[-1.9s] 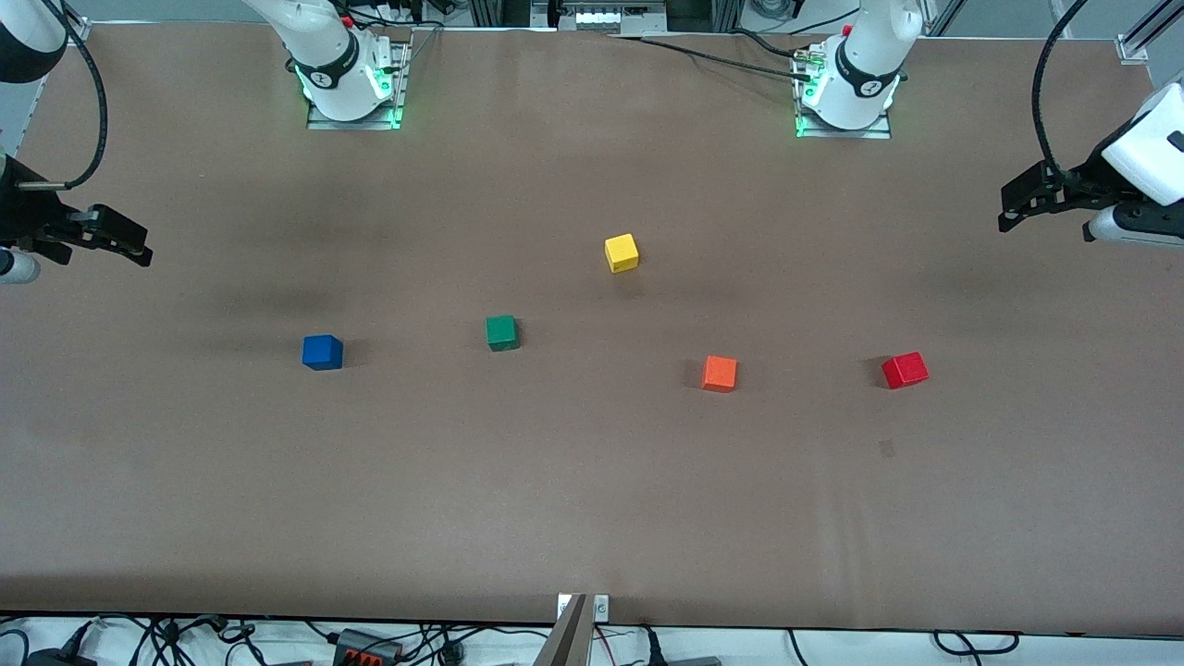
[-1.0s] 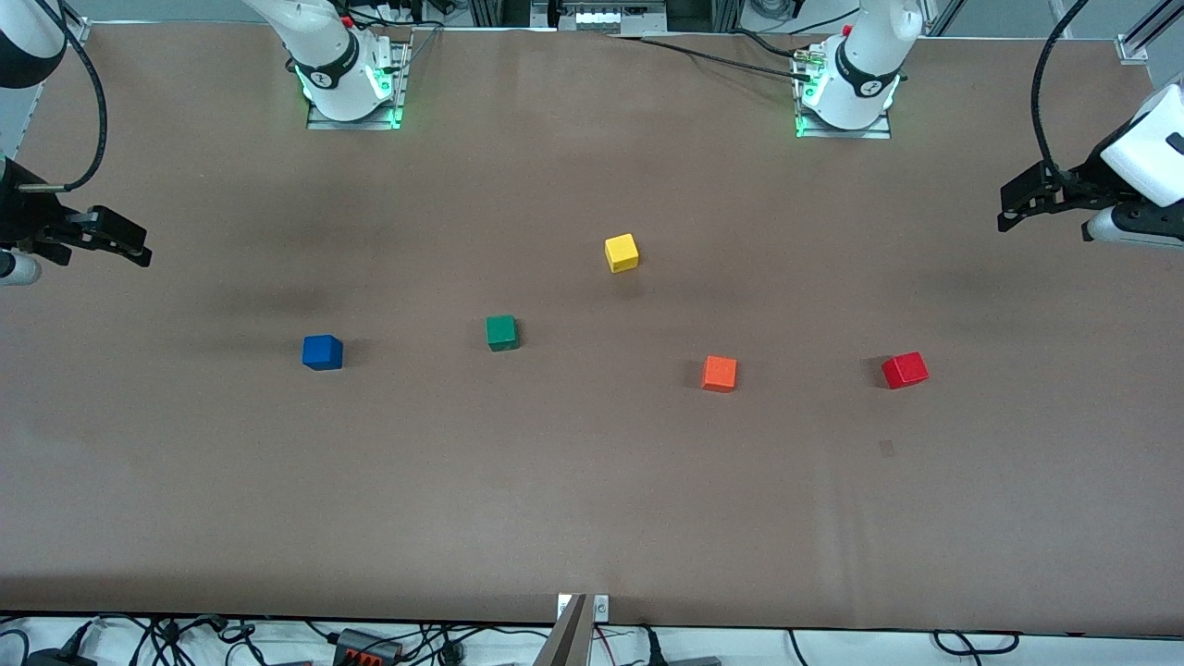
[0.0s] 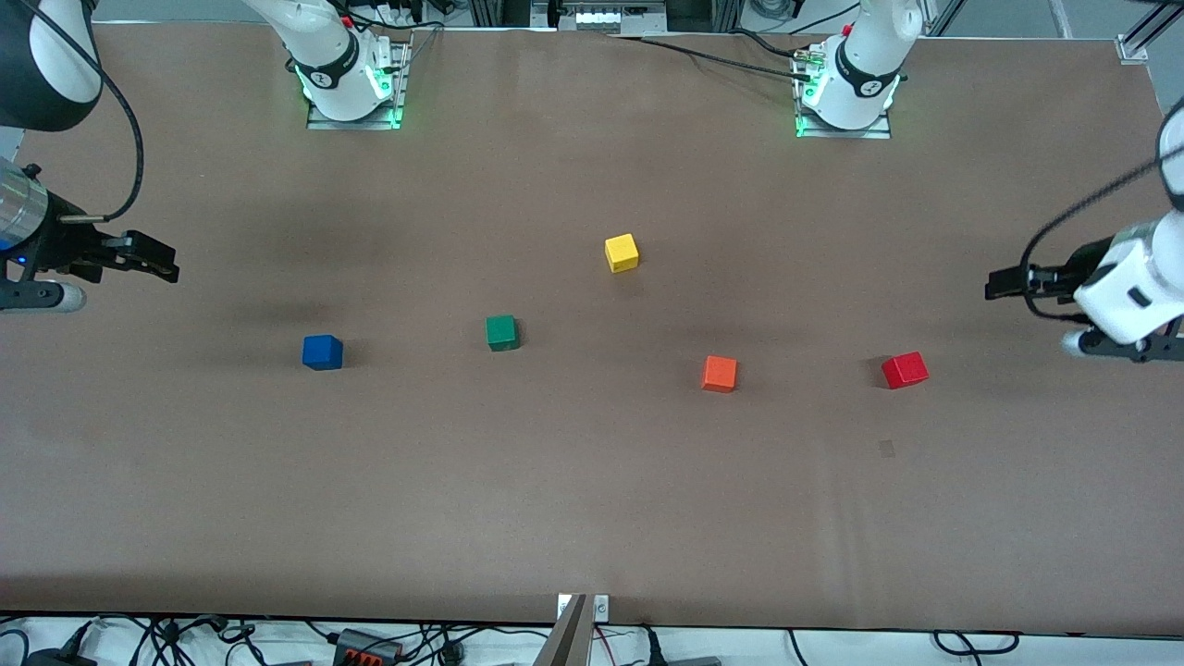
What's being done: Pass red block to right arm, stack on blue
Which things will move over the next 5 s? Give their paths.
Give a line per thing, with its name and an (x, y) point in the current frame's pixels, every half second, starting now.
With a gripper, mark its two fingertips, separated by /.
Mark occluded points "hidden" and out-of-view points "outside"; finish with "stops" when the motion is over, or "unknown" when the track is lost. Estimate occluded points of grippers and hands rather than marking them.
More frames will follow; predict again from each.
red block: (905, 370) (905, 370) (905, 370) (905, 370) (905, 370) (911, 373) (905, 366) (851, 340) (777, 305) (707, 272) (647, 290)
robot's left gripper: (988, 293)/(1054, 297) (950, 355)/(1005, 350) (900, 369)/(949, 362) (886, 376)/(932, 369) (887, 377)/(915, 372) (893, 374)/(921, 372) (893, 363)/(923, 376) (848, 330)/(876, 352) (762, 285)/(775, 321) (702, 249)/(700, 292) (643, 272)/(644, 317)
robot's right gripper: (102, 276)/(173, 276) (120, 286)/(188, 285) (138, 292)/(205, 289) (177, 297)/(239, 292) (268, 306)/(315, 299) (394, 305)/(421, 298) (459, 314)/(477, 310) (505, 325)/(508, 328) (536, 318)/(535, 318) (543, 316)/(538, 318) (544, 311)/(535, 312)

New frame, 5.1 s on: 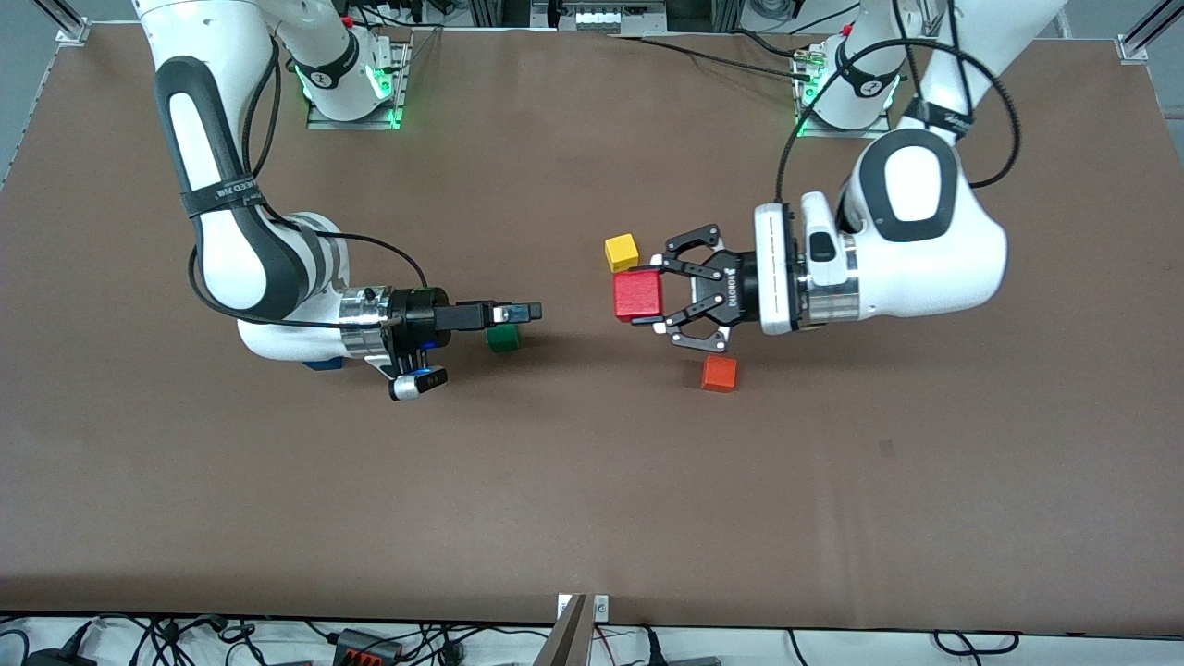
red block: (636, 294) (570, 289) (570, 292) (572, 292) (572, 292) (567, 292) (566, 292) (569, 294) (566, 297) (528, 312) (466, 324)
robot's left gripper: (630, 275)/(632, 319) (562, 271)/(566, 313) (562, 275)/(566, 317) (562, 277)/(567, 318) (562, 277)/(567, 319) (557, 274)/(563, 315) (557, 275)/(563, 316) (560, 264)/(568, 324) (567, 262)/(577, 333) (583, 263)/(591, 335) (630, 254)/(628, 322)
robot's right gripper: (543, 310)/(533, 311) (550, 304)/(541, 304) (556, 297)/(550, 298) (565, 290)/(561, 290) (577, 281)/(574, 281) (582, 284)/(577, 285) (587, 286)/(584, 282) (588, 286)/(584, 282) (587, 287)/(583, 282) (541, 309)/(542, 302) (469, 321)/(480, 313)

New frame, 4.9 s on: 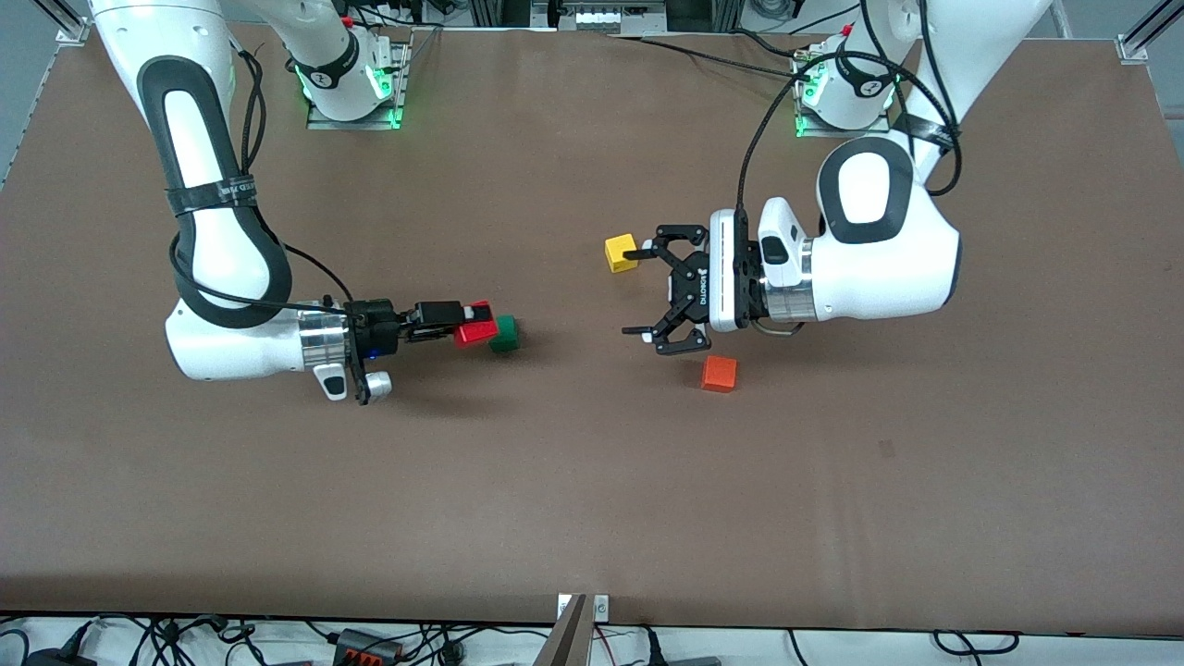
red block: (474, 324) (403, 328) (333, 332) (312, 329) (309, 331) (304, 335) (300, 338) (304, 339) stops
robot's left gripper: (625, 258)/(624, 327) (664, 238)/(664, 301) (722, 255)/(744, 310) (789, 282)/(841, 318) (877, 273)/(949, 295) (971, 276)/(1046, 281) (967, 244)/(1042, 249) (968, 234)/(1044, 240) (981, 236)/(1060, 240) stops
robot's right gripper: (477, 321)/(487, 312) (394, 326)/(414, 321) (316, 326)/(346, 321) (289, 325)/(320, 322) (298, 325)/(329, 323) (288, 331)/(320, 330) (284, 336)/(316, 336) (291, 335)/(322, 336) stops

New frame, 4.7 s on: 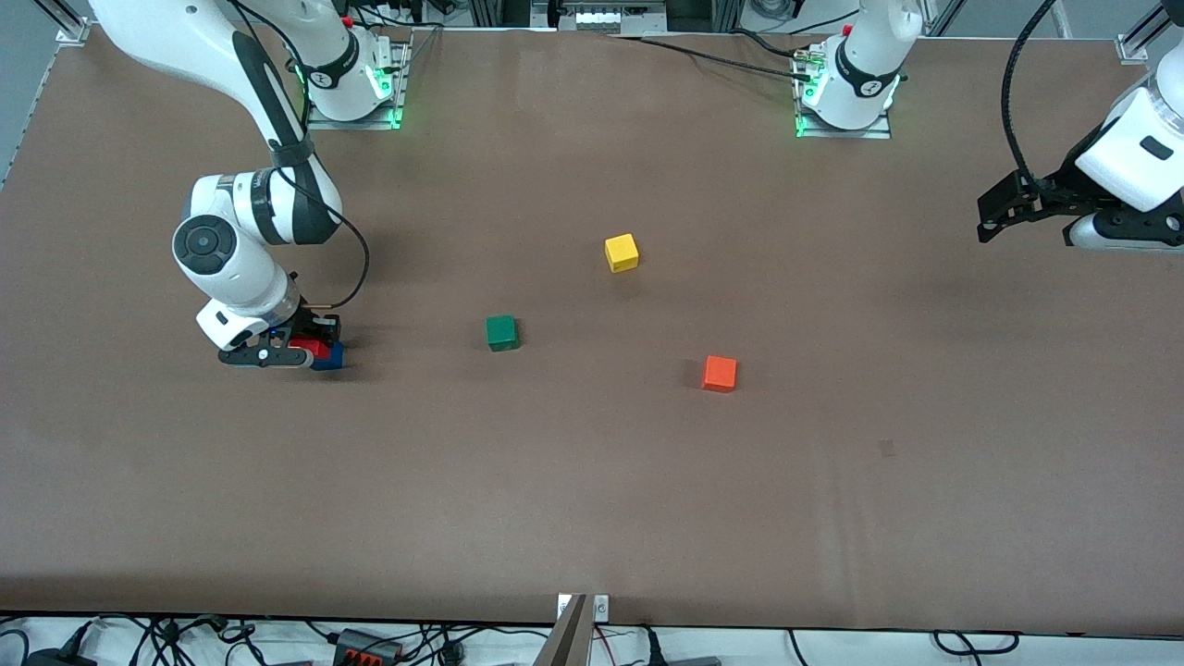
robot's right gripper: (296, 342)/(326, 343) (288, 340)/(331, 342) (259, 338)/(313, 341) (214, 331)/(274, 337) (135, 322)/(206, 330) (92, 318)/(163, 329) (12, 301)/(87, 311) (25, 290)/(100, 295) (50, 272)/(122, 277) stops

